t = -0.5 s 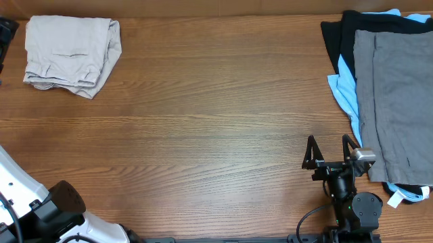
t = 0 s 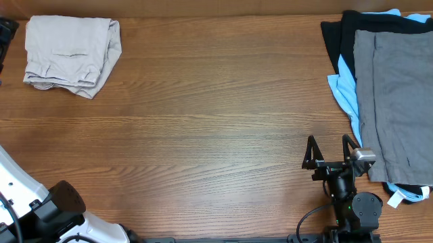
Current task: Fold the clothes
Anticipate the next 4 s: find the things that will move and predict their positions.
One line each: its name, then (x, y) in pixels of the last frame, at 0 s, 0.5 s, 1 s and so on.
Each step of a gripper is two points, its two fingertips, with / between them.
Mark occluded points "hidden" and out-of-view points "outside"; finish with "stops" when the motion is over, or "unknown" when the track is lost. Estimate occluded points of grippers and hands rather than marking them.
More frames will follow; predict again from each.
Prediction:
robot's left gripper: (1, 64)/(14, 24) (4, 62)/(19, 23) (54, 51)/(99, 31) (96, 67)/(141, 72) (109, 127)/(149, 130) (110, 141)/(148, 142) stops

